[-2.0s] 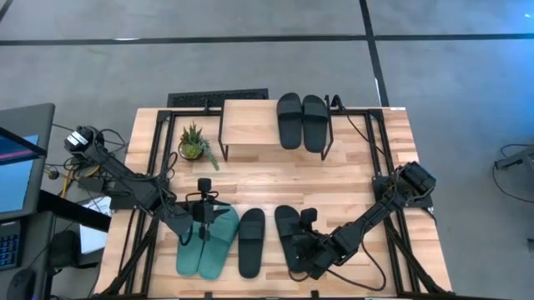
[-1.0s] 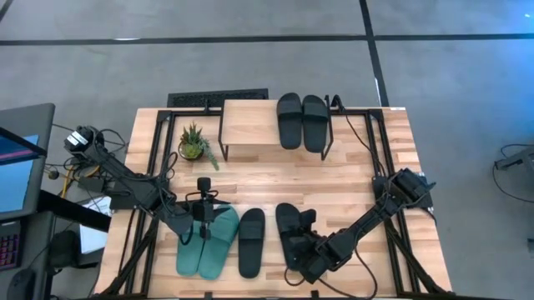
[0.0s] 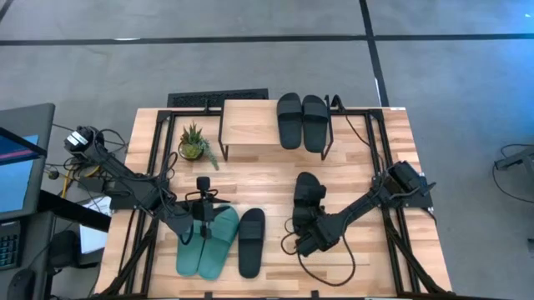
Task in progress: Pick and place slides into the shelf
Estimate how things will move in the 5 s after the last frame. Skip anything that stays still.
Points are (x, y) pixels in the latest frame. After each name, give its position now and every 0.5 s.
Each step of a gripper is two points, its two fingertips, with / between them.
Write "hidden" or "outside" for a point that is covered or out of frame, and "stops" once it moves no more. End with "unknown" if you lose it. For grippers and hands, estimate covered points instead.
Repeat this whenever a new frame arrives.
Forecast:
black slide sandal: (305, 204) (309, 198) (308, 194) (307, 189) (305, 183) (307, 181) (308, 183) (311, 180) stops
robot's right gripper: (304, 195)/(304, 194) (307, 188)/(307, 187) (307, 181)/(307, 181) (304, 175)/(304, 175) (307, 171)/(307, 171) (308, 171)/(308, 171) (305, 173)/(305, 173) (306, 167)/(306, 167) stops

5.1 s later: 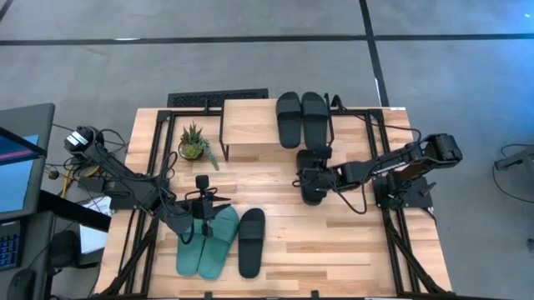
black slide sandal: (310, 178) (309, 175) (309, 175) (309, 175) (309, 175) (309, 175) (309, 174) (309, 169) (309, 160) (309, 151) (309, 146)
robot's right gripper: (309, 167)/(309, 165) (308, 166)/(309, 161) (311, 176)/(311, 172) (310, 201)/(310, 200) (309, 209)/(309, 209) (311, 207)/(311, 207) (309, 202)/(309, 202) (307, 197)/(307, 197) (307, 185)/(307, 185) (306, 175)/(306, 175) (305, 169)/(305, 169)

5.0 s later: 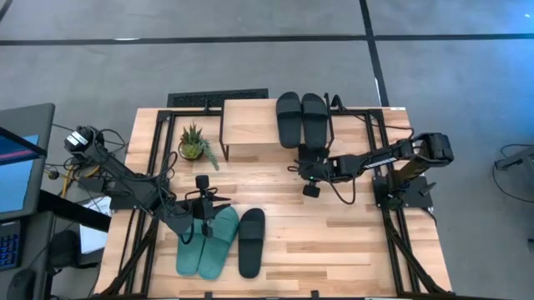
robot's left gripper: (232, 200)/(232, 203) (232, 200)/(232, 203) (232, 200)/(232, 203) (232, 200)/(232, 203) (232, 200)/(232, 203) (232, 200)/(232, 203) (232, 202)/(232, 205) (232, 204)/(232, 208) (238, 223)/(237, 226) (250, 236)/(249, 239) (256, 236)/(255, 239)
robot's right gripper: (305, 169)/(305, 169) (306, 166)/(306, 166) (305, 167)/(305, 167) (304, 170)/(305, 168) (303, 179)/(304, 176) (302, 187)/(303, 183) (296, 205)/(296, 201) (291, 220)/(291, 216) (294, 219)/(294, 215) (302, 217)/(303, 213) (311, 217)/(312, 213)

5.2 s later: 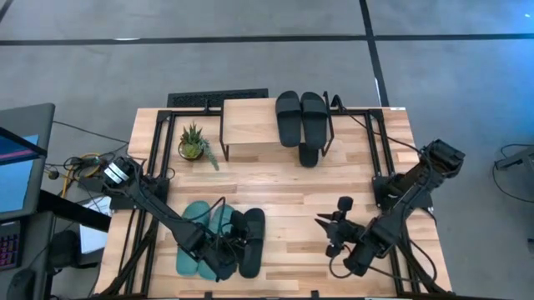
black slide sandal: (251, 242) (251, 242) (251, 242) (251, 242) (252, 240) (253, 236) (260, 227) (270, 214) (279, 195) (284, 188) (285, 186)
robot's left gripper: (256, 236)/(255, 241) (256, 233)/(254, 242) (257, 236)/(255, 244) (257, 235)/(255, 243) (257, 229)/(255, 236) (257, 226)/(256, 229) (260, 220)/(260, 220) (273, 201)/(273, 201) (280, 183)/(280, 183) (285, 175)/(285, 175) (287, 174)/(287, 174)

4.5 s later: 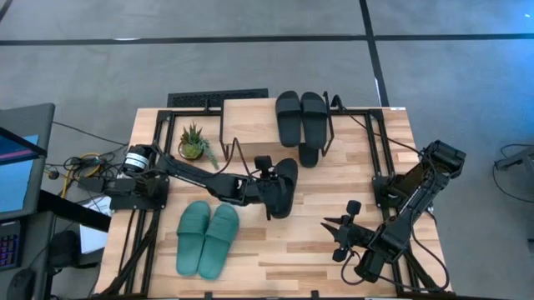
black slide sandal: (284, 188) (285, 186) (285, 183) (286, 183) (285, 182) (284, 179) (287, 180) (284, 179) (284, 181) (287, 180) (287, 175)
robot's left gripper: (285, 175)/(285, 175) (287, 174)/(287, 174) (286, 169)/(286, 169) (288, 171)/(288, 171) (285, 165)/(285, 165) (287, 167)/(287, 167) (290, 167)/(290, 167) (287, 166)/(287, 166) (287, 169)/(287, 169) (292, 169)/(292, 169) (291, 162)/(291, 162)

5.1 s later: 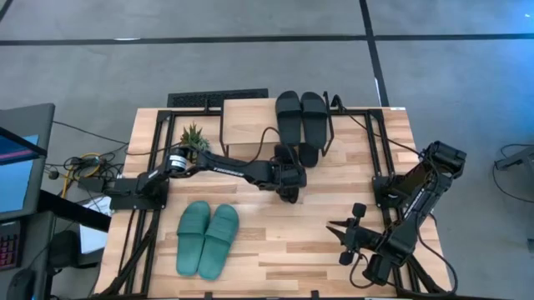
robot's left gripper: (291, 161)/(291, 161) (291, 158)/(291, 158) (292, 156)/(292, 157) (292, 154)/(292, 157) (293, 158)/(292, 162) (292, 178)/(292, 181) (289, 194)/(289, 194) stops

